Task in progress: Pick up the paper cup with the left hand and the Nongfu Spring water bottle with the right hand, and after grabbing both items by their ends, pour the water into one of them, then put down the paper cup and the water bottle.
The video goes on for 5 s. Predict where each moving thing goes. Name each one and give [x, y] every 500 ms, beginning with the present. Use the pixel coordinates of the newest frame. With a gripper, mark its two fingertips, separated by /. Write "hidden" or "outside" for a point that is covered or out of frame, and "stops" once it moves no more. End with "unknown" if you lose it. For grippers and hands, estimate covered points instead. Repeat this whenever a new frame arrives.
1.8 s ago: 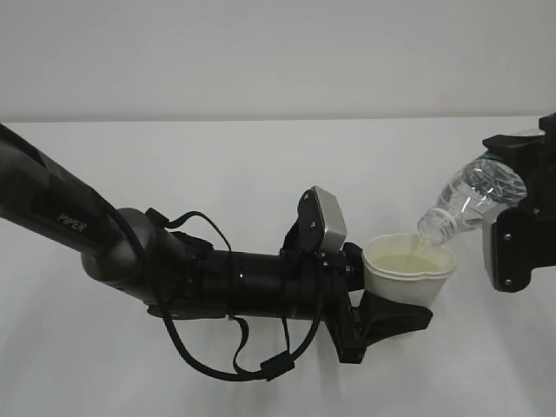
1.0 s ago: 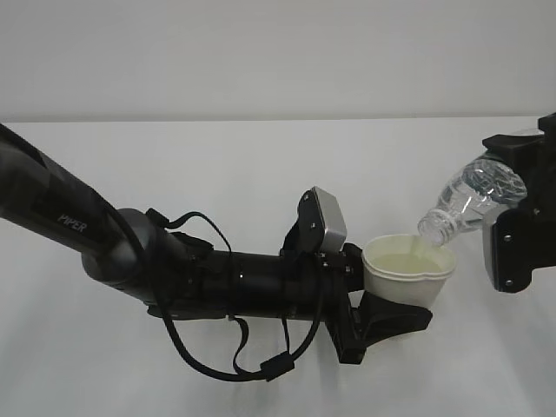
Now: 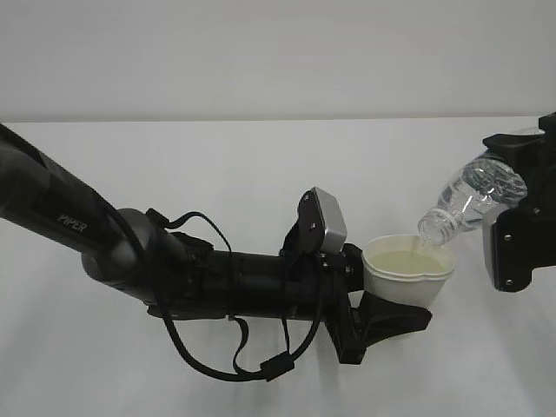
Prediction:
white paper cup: [407, 283] [405, 282] [400, 272] [409, 249] [406, 246] [397, 241] [373, 228] [343, 211] [317, 193] [298, 184] [295, 183]
clear water bottle with green label: [492, 183] [492, 179] [492, 170] [498, 163] [512, 136] [522, 117] [519, 126] [500, 145] [475, 150] [457, 155] [449, 159]
robot's left gripper: [414, 287]/[432, 319] [413, 287]/[430, 319] [408, 276]/[427, 304] [418, 250]/[438, 279] [415, 248]/[436, 277] [407, 244]/[428, 271] [377, 228]/[394, 253] [351, 213]/[368, 236] [324, 194]/[340, 214] [305, 185]/[320, 203] [305, 185]/[319, 204]
robot's right gripper: [493, 180]/[490, 143] [492, 178]/[492, 141] [491, 171]/[500, 132] [489, 168]/[508, 130] [487, 154]/[517, 121] [486, 140]/[523, 117] [475, 148]/[513, 136] [458, 171]/[492, 160] [437, 173]/[467, 166] [423, 177]/[451, 171] [414, 171]/[441, 167]

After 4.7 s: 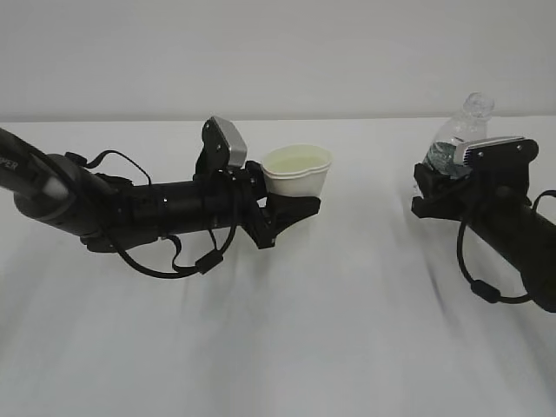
white paper cup: [295, 182] [295, 183] [295, 184] [295, 185] [295, 185] [296, 186] [296, 186] [296, 186] [282, 179] [237, 154] [193, 140]
clear water bottle with green label: [452, 155] [447, 161] [442, 167] [440, 166] [437, 166] [434, 163] [434, 166] stops
robot's left gripper: [305, 185]/[319, 204] [304, 186]/[319, 204] [305, 187]/[319, 206] [305, 187]/[319, 206] [305, 188]/[319, 207] [306, 188]/[320, 208] [306, 188]/[320, 208] [306, 188]/[320, 208] [301, 185]/[314, 204] [246, 153]/[260, 168] [208, 137]/[224, 151]
robot's right gripper: [418, 174]/[446, 169] [412, 177]/[439, 173] [409, 183]/[435, 179] [407, 183]/[433, 179] [404, 184]/[433, 179] [402, 182]/[438, 177] [403, 187]/[441, 182] [418, 187]/[458, 182] [448, 185]/[493, 184] [468, 176]/[516, 171] [469, 193]/[518, 187]

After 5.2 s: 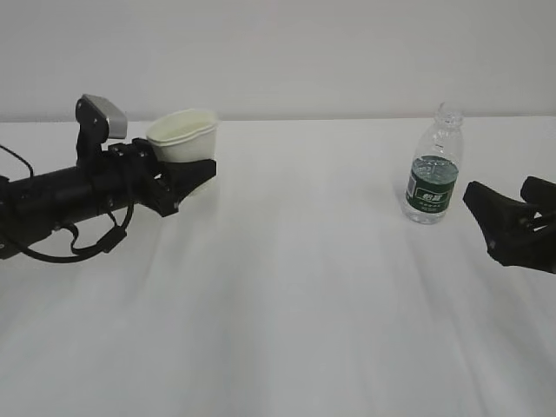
white paper cup: [184, 149] [162, 159] [136, 155] [137, 161] [137, 167] [139, 171] [140, 172] stops
robot's left gripper: [196, 154]/[214, 166] [171, 175]/[191, 187] [143, 160]/[166, 168] [136, 170]/[160, 175] [138, 171]/[161, 176] [142, 175]/[165, 179] [144, 174]/[166, 178] [142, 174]/[167, 178] [138, 175]/[170, 180] [134, 170]/[172, 177] [120, 175]/[160, 182]

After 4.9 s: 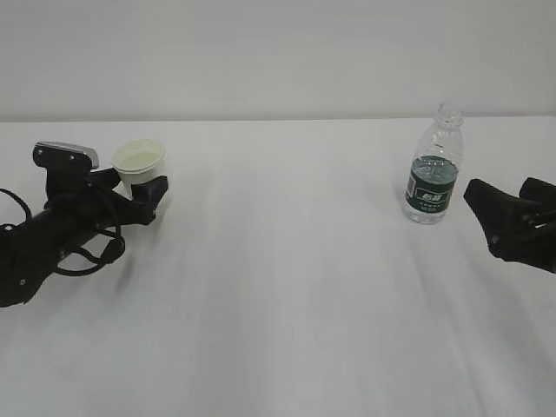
robot's left gripper: [125, 175]/[165, 182] [89, 157]/[132, 161] [76, 133]/[119, 138] [3, 40]/[55, 43] outside stops
robot's right gripper: [470, 190]/[517, 188] [471, 189]/[517, 190] [509, 148]/outside outside outside stops

